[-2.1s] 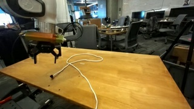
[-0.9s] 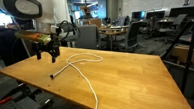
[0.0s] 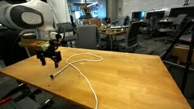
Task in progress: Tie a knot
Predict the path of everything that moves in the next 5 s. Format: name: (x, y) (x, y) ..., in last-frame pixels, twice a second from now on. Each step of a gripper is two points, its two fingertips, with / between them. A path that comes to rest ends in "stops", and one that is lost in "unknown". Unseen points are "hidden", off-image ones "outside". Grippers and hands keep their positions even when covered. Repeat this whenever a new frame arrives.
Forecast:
white cable: (80, 71) (80, 71) (80, 71) (80, 71) (80, 71) (78, 68) (75, 65) (76, 65) (76, 65) (76, 67) (77, 68)
gripper: (57, 67)/(45, 65) (57, 71)/(45, 69) (57, 73)/(45, 72) (55, 78)/(48, 76) (54, 76)/(52, 76) (52, 61)/(51, 61) (50, 28)/(48, 29) (57, 16)/(56, 17) (49, 34)/(47, 34) (61, 38)/(60, 39) (69, 38)/(68, 39)

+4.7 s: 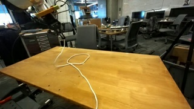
gripper: (66, 38)/(64, 39) (70, 39)/(69, 40) (72, 41)/(68, 43) (72, 41)/(68, 43) (71, 44)/(63, 49) (71, 45)/(62, 50) (68, 47)/(57, 49) (69, 46)/(59, 48) (70, 54)/(61, 54) (72, 58)/(63, 56) (74, 59)/(66, 57)

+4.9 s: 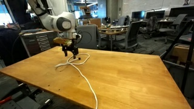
gripper: (75, 59)/(67, 57) (76, 59)/(69, 56) (79, 61)/(76, 60) (79, 58)/(78, 58) (81, 56)/(81, 56) (84, 56)/(84, 56) (85, 56)/(81, 56) (88, 53)/(81, 53) (86, 56)/(78, 57) (89, 53)/(80, 54) (94, 56)/(85, 57)

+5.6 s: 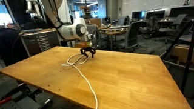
white cable: (80, 70) (81, 70) (80, 69) (79, 70) (77, 73) stops
gripper: (93, 58)/(88, 58) (91, 56)/(91, 56) (88, 53)/(88, 53) (81, 48)/(81, 49) (72, 58)/(72, 58) (80, 62)/(77, 62) (80, 58)/(73, 59) (78, 51)/(68, 52) (83, 54)/(74, 54) (87, 57)/(80, 57) (83, 59)/(82, 59)

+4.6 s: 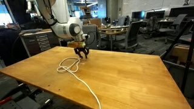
white cable: (77, 74) (77, 74) (77, 71) (80, 64) (79, 63) (79, 66) (79, 68) stops
gripper: (86, 58)/(81, 58) (82, 59)/(81, 59) (77, 42)/(76, 42) (77, 26)/(76, 26) (78, 23)/(76, 24) (79, 23)/(76, 24) (79, 24)/(75, 25) (78, 33)/(69, 35) (82, 35)/(75, 37) (82, 40)/(75, 41) (82, 43)/(76, 44)

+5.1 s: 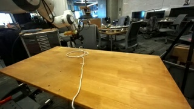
gripper: (82, 44)/(76, 45) (82, 46)/(75, 47) (80, 51)/(74, 51) (81, 49)/(74, 50) (81, 47)/(75, 49) (82, 47)/(75, 48) (81, 48)/(75, 50) (80, 50)/(77, 50) (81, 48)/(77, 49) (81, 47)/(76, 49) (85, 46)/(78, 46)

